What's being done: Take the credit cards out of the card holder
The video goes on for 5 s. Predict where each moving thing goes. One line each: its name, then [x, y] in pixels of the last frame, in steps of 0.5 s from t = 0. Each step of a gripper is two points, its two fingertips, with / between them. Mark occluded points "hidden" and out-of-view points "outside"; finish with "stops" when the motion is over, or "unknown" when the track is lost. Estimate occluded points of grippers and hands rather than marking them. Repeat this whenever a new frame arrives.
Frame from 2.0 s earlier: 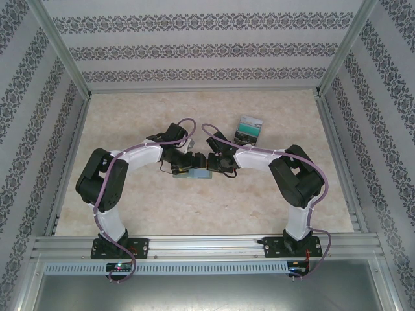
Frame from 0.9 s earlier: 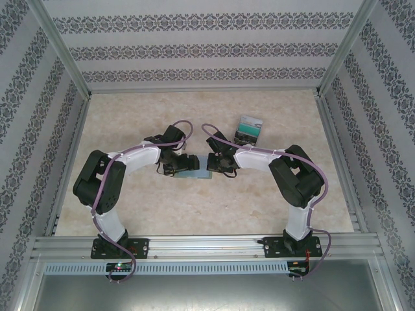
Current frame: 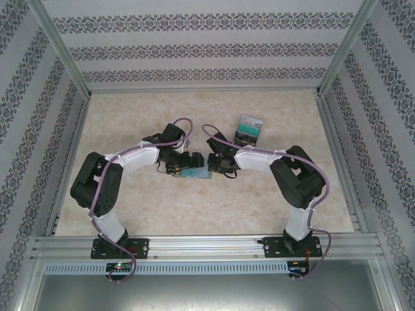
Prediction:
robot's left gripper: [182, 170]/[201, 167] [173, 165]/[190, 161] [175, 170]/[180, 169] [176, 171]/[181, 170] stops
robot's right gripper: [213, 167]/[215, 168] [208, 156]/[213, 157] [193, 164]/[197, 165] [191, 165]/[194, 166] [191, 166]/[192, 167] [190, 166]/[192, 167] [195, 168]/[196, 168] [197, 166]/[200, 167] [192, 165]/[196, 166] [192, 166]/[195, 168] [192, 167]/[193, 167]

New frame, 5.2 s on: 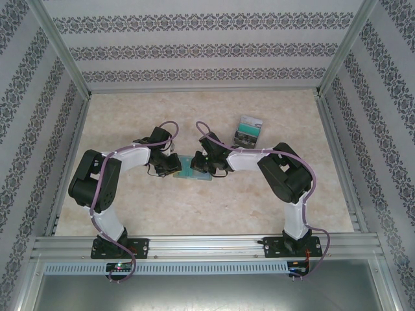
teal credit card: [186, 167] [195, 167] [207, 154] [215, 143] hidden hidden hidden hidden [248, 130] hidden [248, 130]
robot's left gripper: [178, 171]/[180, 171] [177, 171]/[179, 171] [176, 168]/[179, 167] [166, 153]/[185, 148] [163, 151]/[183, 146] [163, 151]/[183, 146] [163, 151]/[183, 146] [162, 151]/[182, 146] [163, 153]/[183, 148] [168, 163]/[187, 158] [172, 171]/[189, 166]
robot's right gripper: [193, 167]/[193, 167] [202, 166]/[202, 166] [211, 155]/[211, 155] [229, 141]/[229, 140] [247, 130]/[247, 130] [247, 129]/[247, 129] [247, 129]/[249, 126] [255, 120]/[258, 116] [252, 110]/[253, 110] [221, 162]/[221, 162] [213, 171]/[214, 171]

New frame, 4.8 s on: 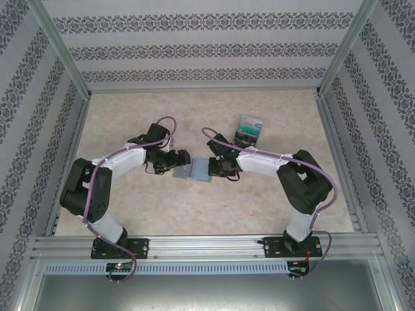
robot's left gripper: [171, 169]/[188, 163] [176, 171]/[192, 166] [178, 170]/[194, 166] [184, 170]/[200, 165] [183, 168]/[198, 163] [180, 168]/[195, 164] [186, 168]/[187, 168] [183, 168]/[183, 168] [184, 171]/[184, 171] [184, 171]/[184, 171] [180, 168]/[180, 168]
robot's right gripper: [215, 172]/[215, 172] [212, 171]/[212, 171] [212, 171]/[212, 171] [212, 171]/[212, 171] [211, 167]/[212, 167] [199, 163]/[202, 164] [194, 164]/[197, 165] stops

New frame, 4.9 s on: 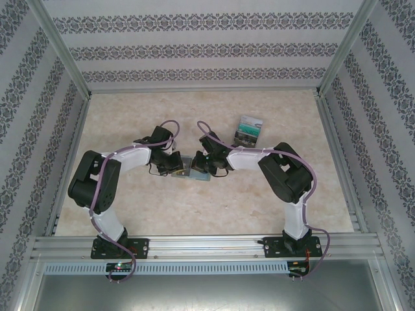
black credit card: [185, 167] [185, 167] [184, 167] [184, 167] [185, 167] [188, 167] [189, 167] [190, 167] [202, 164] [221, 153] hidden
robot's left gripper: [181, 169]/[181, 169] [178, 168]/[178, 167] [177, 170]/[178, 170] [178, 170]/[178, 170] [178, 171]/[178, 171] [178, 171]/[178, 170] [178, 171]/[178, 171] [178, 171]/[178, 171] [179, 171]/[179, 171] [175, 163]/[183, 160] [169, 154]/[187, 149]
robot's right gripper: [193, 168]/[194, 168] [196, 167]/[196, 167] [193, 164]/[195, 165] [191, 167]/[193, 168] [191, 168]/[191, 168] [196, 167]/[196, 167] [192, 166]/[195, 167] [192, 166]/[192, 166] [207, 161]/[207, 161] [222, 145]/[222, 144] [239, 129]/[239, 129]

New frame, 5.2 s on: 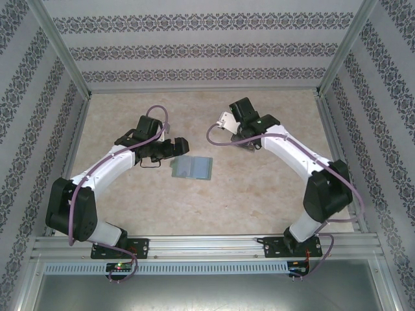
robot's left gripper: [168, 154]/[187, 149] [167, 155]/[186, 150] [167, 156]/[186, 151] [167, 156]/[186, 151] [166, 155]/[185, 151] [168, 163]/[187, 158] [173, 169]/[190, 164] [177, 170]/[192, 165] [183, 169]/[198, 163] [181, 169]/[196, 164] [176, 168]/[192, 163]
robot's right gripper: [241, 131]/[241, 130] [245, 135]/[245, 135] [245, 138]/[245, 137] [249, 134]/[251, 131] [250, 126]/[251, 125] [219, 152]/[219, 152] [210, 168]/[210, 168] stops

